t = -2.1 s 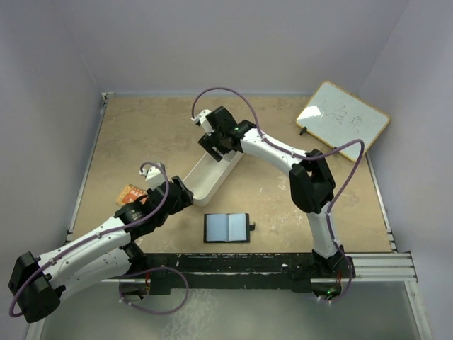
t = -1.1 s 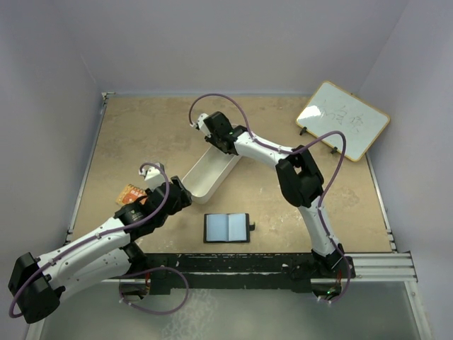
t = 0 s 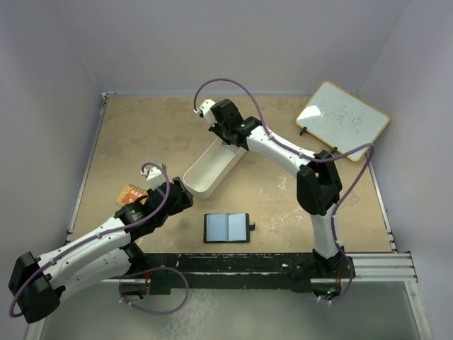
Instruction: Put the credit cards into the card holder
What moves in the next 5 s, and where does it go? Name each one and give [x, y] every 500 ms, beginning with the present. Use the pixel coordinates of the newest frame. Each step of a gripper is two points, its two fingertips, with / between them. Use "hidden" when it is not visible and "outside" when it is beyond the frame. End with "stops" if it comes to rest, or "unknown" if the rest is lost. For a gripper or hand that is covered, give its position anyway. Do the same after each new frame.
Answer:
silver credit card: [229, 144] [233, 168] [238, 199] [236, 218] [235, 223] [233, 227] [233, 229] [232, 230] stops
robot's left gripper: [176, 200]/[191, 195] [191, 202]/[193, 201] [202, 212]/[203, 212] [205, 218]/[206, 218] [207, 221]/[208, 221] [207, 221]/[208, 220] [202, 222]/[205, 220] [195, 222]/[200, 220] [196, 223]/[200, 222] [200, 221]/[202, 220] [201, 220]/[202, 220]
robot's right gripper: [229, 132]/[229, 132] [234, 150]/[234, 150] [237, 192]/[237, 192] [236, 211]/[236, 211] [236, 219]/[236, 219] [235, 218]/[235, 218] [234, 222]/[234, 222] [233, 222]/[233, 222] stops

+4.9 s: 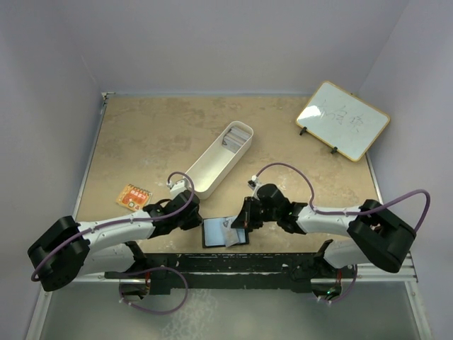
robot's left gripper: [201, 220]/[202, 220] [200, 223]/[202, 223] [201, 227]/[203, 226] [203, 228]/[203, 227] [204, 228]/[205, 227] stops
robot's right gripper: [232, 226]/[232, 226] [232, 225]/[232, 225] [231, 221]/[231, 221] [230, 223]/[230, 223] [233, 223]/[233, 223] [232, 225]/[232, 225] [230, 225]/[233, 225] [233, 227]/[242, 228] [226, 228]/[234, 228] [221, 229]/[229, 230] [222, 229]/[229, 229]

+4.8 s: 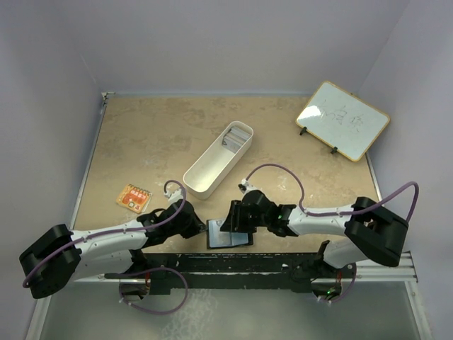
robot's left gripper: [206, 228]/[207, 227] [206, 228]/[207, 227] [206, 228]/[207, 227] [206, 226]/[207, 225] [198, 209]/[209, 204] [184, 200]/[200, 197] [176, 197]/[197, 194] [172, 195]/[193, 192] stops
robot's right gripper: [221, 229]/[228, 229] [223, 231]/[231, 231] [222, 231]/[228, 231] [224, 229]/[231, 229] [219, 191]/[228, 187] [225, 151]/[235, 146] [223, 139]/[232, 132] [228, 139]/[237, 131] [229, 142]/[238, 132] [231, 143]/[239, 134] [232, 140]/[236, 136]

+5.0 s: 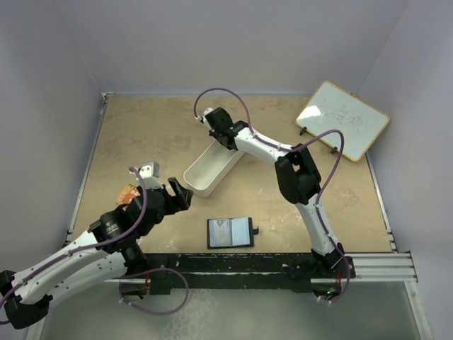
silver credit card: hidden hidden hidden hidden [233, 181] [224, 191] [224, 190] [225, 189] [224, 192] [224, 195] [224, 199]
robot's left gripper: [172, 195]/[191, 191] [172, 195]/[191, 191] [173, 196]/[192, 192] [183, 197]/[199, 194] [197, 190]/[208, 185] [211, 183]/[216, 179] [212, 187]/[219, 182] [217, 189]/[217, 189] [218, 193]/[219, 192] stops
robot's right gripper: [233, 139]/[236, 136] [234, 137]/[235, 136] [234, 134]/[234, 134] [234, 138]/[234, 138] [235, 176]/[235, 176] [228, 187]/[228, 187] [229, 184]/[229, 184] [229, 188]/[229, 188] [229, 190]/[229, 190] [228, 192]/[228, 192] [234, 201]/[238, 202]

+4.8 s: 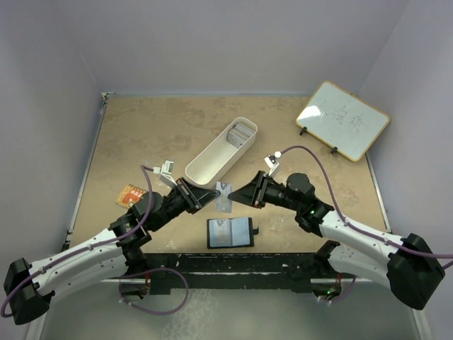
silver credit card: [224, 198] [223, 202] [222, 216] [223, 226] [225, 230] stops
robot's left gripper: [219, 191]/[219, 191] [218, 198]/[218, 197] [219, 209]/[219, 209] [216, 221]/[217, 220] [218, 227]/[218, 227] [219, 227]/[219, 227] [218, 229]/[218, 229] [220, 228]/[222, 227] [223, 226]/[223, 226] [221, 230]/[222, 229] [222, 230]/[223, 229]
robot's right gripper: [229, 196]/[231, 197] [245, 208]/[253, 209] [247, 222]/[255, 222] [248, 228]/[252, 228] stops

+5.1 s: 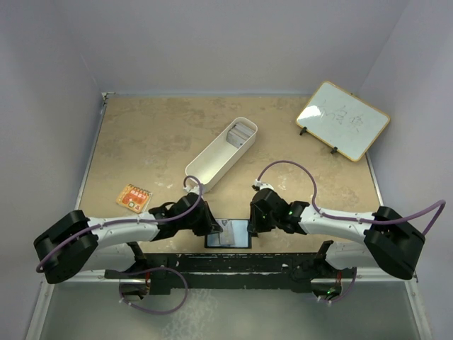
silver credit card: [226, 232] [228, 233] [232, 233] [234, 233] [235, 233] [238, 233] [239, 231] [239, 227] stops
robot's left gripper: [221, 230]/[222, 229] [222, 231]/[223, 231] [226, 229]/[228, 228] [221, 226]/[228, 224] [225, 226]/[232, 224] [230, 226]/[235, 224] [233, 225]/[237, 223] [231, 214]/[238, 212] [210, 207]/[219, 202] [207, 214]/[216, 210] [211, 214]/[221, 210]
robot's right gripper: [248, 228]/[250, 228] [248, 228]/[250, 228] [248, 228]/[250, 228] [247, 225]/[253, 225] [249, 230]/[252, 230] [248, 229]/[250, 229] [248, 226]/[250, 226] [248, 218]/[251, 218] [237, 217]/[241, 217] [229, 220]/[232, 220] [230, 221]/[230, 221]

